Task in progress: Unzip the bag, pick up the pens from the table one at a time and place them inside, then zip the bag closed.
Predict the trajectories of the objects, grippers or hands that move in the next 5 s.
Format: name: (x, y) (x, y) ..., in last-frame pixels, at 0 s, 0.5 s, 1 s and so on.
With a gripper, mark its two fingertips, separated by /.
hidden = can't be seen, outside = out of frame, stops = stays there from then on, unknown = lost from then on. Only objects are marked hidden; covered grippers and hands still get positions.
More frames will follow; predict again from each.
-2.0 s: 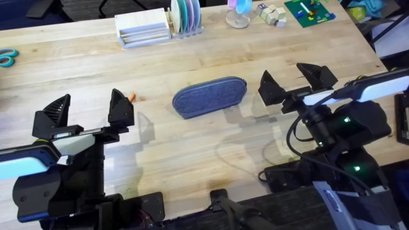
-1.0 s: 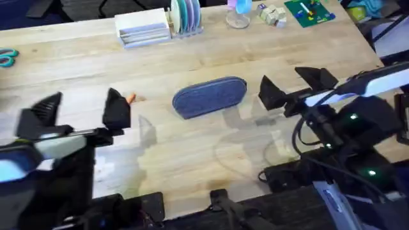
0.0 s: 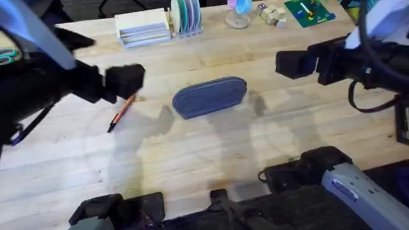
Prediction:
robot's left gripper: (96, 39)/(137, 60) (171, 70)/(185, 102) (185, 81)/(194, 107) (189, 85)/(196, 108) (193, 96)/(193, 96) stops
robot's right gripper: (280, 53)/(315, 45) (278, 58)/(312, 50) (278, 59)/(312, 50) (278, 59)/(312, 50) (281, 59)/(308, 51) (260, 79)/(287, 69) (254, 86)/(269, 62) (251, 88)/(260, 60) (248, 92)/(255, 64) (251, 90)/(258, 65) (249, 92)/(251, 67)

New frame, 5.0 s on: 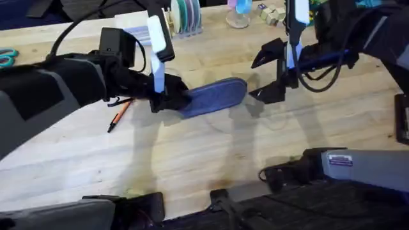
robot's right gripper: (249, 92)/(251, 67) (246, 96)/(247, 71) (242, 91)/(242, 74) (241, 86)/(241, 82) (243, 87)/(243, 83) (249, 82)/(249, 81) (250, 77)/(250, 77) (240, 76)/(240, 76) (210, 79)/(210, 78) (177, 90)/(177, 89) (184, 100)/(178, 64)

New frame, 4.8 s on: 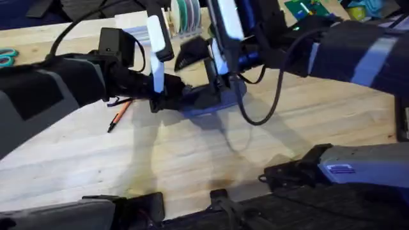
robot's left gripper: (193, 96)/(193, 96) (191, 89)/(195, 103) (188, 83)/(196, 109) (152, 55)/(168, 86) (139, 48)/(160, 81) (139, 48)/(160, 81) (140, 51)/(160, 83) (140, 51)/(160, 83) (118, 66)/(143, 90) (105, 85)/(133, 100) (115, 95)/(140, 107)
robot's right gripper: (180, 98)/(175, 72) (201, 91)/(201, 56) (202, 90)/(203, 54) (205, 68)/(205, 65) (209, 77)/(209, 77) (209, 83)/(209, 83) (204, 94)/(203, 84) (204, 102)/(204, 75) (213, 96)/(214, 60) (225, 91)/(229, 47) (228, 93)/(232, 49)

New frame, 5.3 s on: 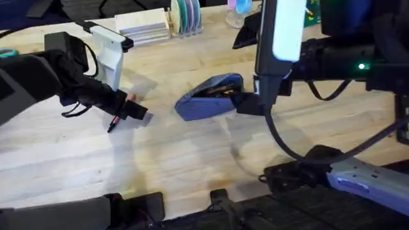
orange pen: (121, 113) (121, 112) (117, 88) (161, 56) (207, 52) (238, 65) (230, 77) (221, 88) (215, 96) (215, 96) hidden
robot's left gripper: (118, 98)/(142, 110) (130, 102)/(130, 102) (126, 85)/(126, 85) (162, 45)/(162, 45) (229, 41)/(229, 41) (249, 62)/(249, 62) (225, 92)/(225, 92) (208, 84)/(232, 99) (167, 55)/(199, 69) (135, 65)/(161, 85) (128, 61)/(151, 86)
robot's right gripper: (228, 93)/(232, 49) (228, 93)/(232, 49) (234, 90)/(241, 42) (251, 102)/(263, 52) (257, 105)/(271, 53) (257, 105)/(271, 53) (257, 105)/(271, 53) (257, 105)/(271, 53) (257, 105)/(271, 53) (241, 94)/(256, 47) (193, 89)/(206, 55)

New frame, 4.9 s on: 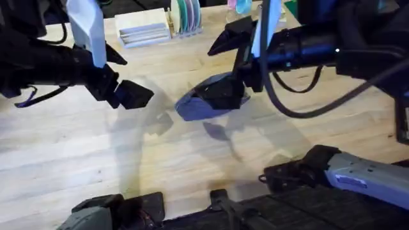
robot's left gripper: (128, 61)/(152, 86) (125, 59)/(149, 85) (125, 58)/(149, 83) (125, 59)/(149, 84) (146, 81)/(158, 108) (163, 92)/(164, 120) (163, 91)/(164, 120) (164, 91)/(165, 120) (167, 87)/(169, 115) (185, 87)/(184, 116) (192, 99)/(192, 100)
robot's right gripper: (195, 87)/(208, 52) (188, 100)/(199, 68) (190, 114)/(186, 78) (191, 115)/(183, 79) (192, 115)/(184, 79) (187, 113)/(180, 83) (185, 106)/(182, 93) (183, 99)/(183, 99) (184, 94)/(184, 94) stops

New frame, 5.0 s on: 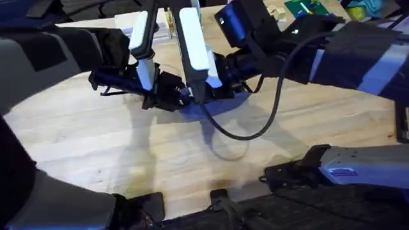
robot's left gripper: (192, 99)/(192, 100) (194, 99)/(194, 99) (197, 97)/(197, 97) (195, 98)/(195, 98) (193, 99)/(193, 100) (193, 100)/(193, 100) (192, 95)/(192, 104) (194, 85)/(193, 113) (175, 54)/(179, 87) (120, 35)/(149, 65) (110, 36)/(143, 62)
robot's right gripper: (185, 93)/(185, 93) (195, 90)/(195, 90) (220, 84)/(220, 84) (251, 76)/(251, 76) (263, 79)/(263, 79) (264, 81)/(276, 59) (271, 83)/(286, 58) (270, 82)/(286, 49) (270, 88)/(286, 54) (271, 91)/(286, 58) (268, 96)/(281, 63)

